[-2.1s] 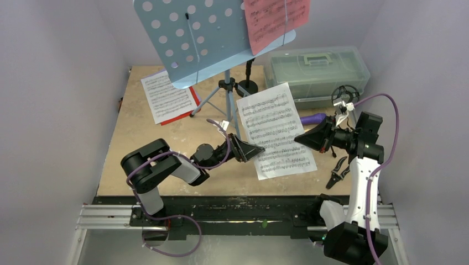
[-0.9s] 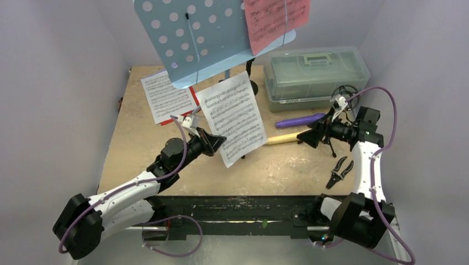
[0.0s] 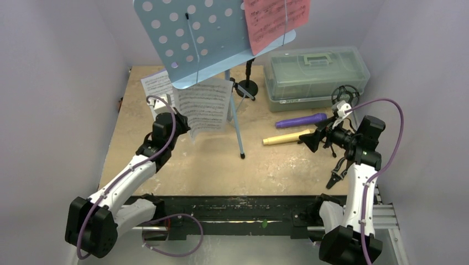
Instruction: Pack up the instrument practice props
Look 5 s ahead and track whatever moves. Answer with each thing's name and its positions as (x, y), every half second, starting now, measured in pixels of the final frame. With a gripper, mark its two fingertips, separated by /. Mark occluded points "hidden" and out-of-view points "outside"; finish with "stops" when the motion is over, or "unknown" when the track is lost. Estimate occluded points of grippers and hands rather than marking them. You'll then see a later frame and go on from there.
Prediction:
white sheet of music: (203, 105) (186, 97) (170, 84) (171, 93) (172, 93) (174, 93) stops
robot's left gripper: (185, 117)/(186, 117) (169, 107)/(170, 107) (162, 94)/(163, 94) (160, 101)/(161, 101) (157, 108)/(162, 103) (165, 103)/(165, 102) (160, 105)/(167, 99) (149, 100)/(164, 88) (162, 114)/(183, 110) (160, 119)/(181, 116) (160, 119)/(181, 116)
robot's right gripper: (300, 135)/(315, 123) (300, 135)/(316, 123) (300, 135)/(316, 123) (300, 135)/(316, 123) (300, 135)/(316, 123) (300, 135)/(316, 123) (300, 135)/(316, 123) (300, 136)/(316, 123) (301, 131)/(314, 113) (313, 81)/(326, 59) (311, 41)/(323, 14)

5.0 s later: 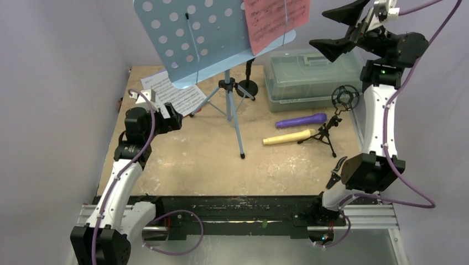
pink sheet of music: (276, 15) (276, 15) (276, 15) (277, 16) (283, 16) (300, 6) (331, 8) (340, 41) (288, 120) (291, 142) (285, 143)
robot's left gripper: (160, 119)/(182, 116) (161, 122)/(182, 118) (160, 122)/(181, 118) (159, 121)/(180, 117) (160, 121)/(180, 117) (160, 121)/(180, 117) (160, 120)/(180, 116) (170, 122)/(188, 121) (204, 129)/(218, 139) (224, 143)/(233, 158) (234, 146)/(244, 154)
robot's right gripper: (310, 40)/(322, 13) (298, 18)/outside (292, 15)/outside (293, 11)/outside (300, 0)/outside outside outside (360, 1)/(361, 1) (324, 99)/(324, 99) (302, 135)/(302, 134) (295, 134)/(296, 134)

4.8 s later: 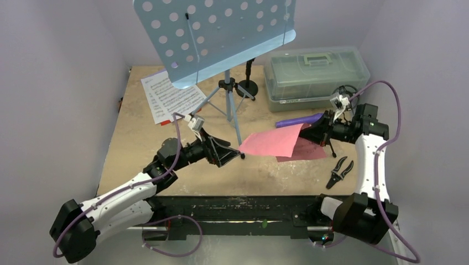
pink sheet of music: (284, 143) (286, 142) (287, 143) (285, 145) (283, 148) (271, 144) (257, 138) (227, 133) (193, 122) (174, 106) (171, 101)
robot's left gripper: (230, 143)/(240, 152) (235, 146)/(245, 157) (232, 150)/(243, 171) (236, 135)/(251, 157) (247, 128)/(260, 147) (247, 129)/(254, 141) (240, 128)/(240, 128) (201, 126)/(202, 126) (169, 119)/(170, 119) (149, 100)/(149, 100) (148, 98)/(149, 97)
robot's right gripper: (297, 132)/(297, 132) (294, 137)/(294, 136) (300, 124)/(300, 123) (299, 129)/(299, 128) (298, 132)/(298, 131) (297, 133)/(297, 133) (294, 140)/(301, 126) (296, 139)/(312, 127) (301, 134)/(321, 122) stops

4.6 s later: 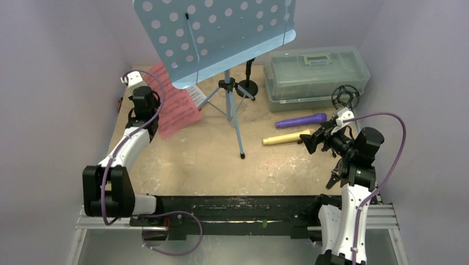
robot's left gripper: (148, 97)/(149, 97) (148, 94)/(149, 94) (149, 88)/(150, 88) (131, 106)/(147, 94) (147, 121)/(164, 107) (191, 124)/(205, 121) (219, 132)/(231, 133) (215, 132)/(228, 133) stops
robot's right gripper: (301, 134)/(320, 123) (301, 133)/(320, 122) (301, 134)/(320, 123) (301, 134)/(320, 123) (301, 134)/(320, 123) (301, 134)/(320, 123) (298, 136)/(315, 124) (269, 125)/(276, 114) (252, 96)/(255, 87) (243, 85)/(247, 78) (237, 86)/(240, 82)

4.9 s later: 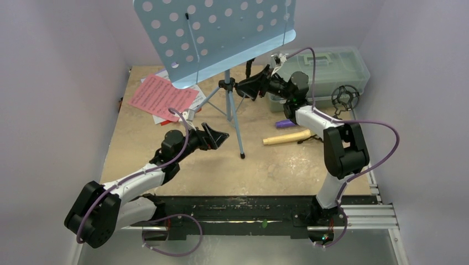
robot's right gripper: (237, 86)/(240, 82) (235, 86)/(236, 84) (236, 85)/(236, 85) (237, 86)/(237, 85) (239, 86)/(239, 86) (239, 87)/(240, 85) (244, 99)/(245, 90) (243, 110)/(251, 92) (245, 101)/(251, 95) (242, 84)/(242, 91) (239, 83)/(240, 91)

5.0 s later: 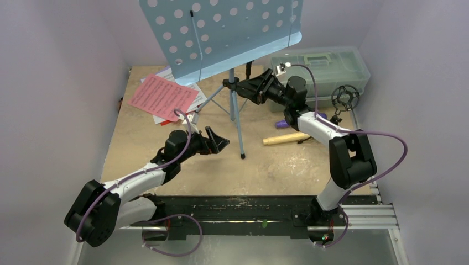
robot's right gripper: (239, 83)/(240, 91) (238, 83)/(239, 87) (237, 87)/(239, 87) (238, 90)/(239, 87) (239, 90)/(243, 83) (243, 101)/(251, 92) (241, 91)/(245, 89) (239, 87)/(242, 83) (239, 87)/(239, 86) (239, 88)/(240, 87) (243, 103)/(247, 91)

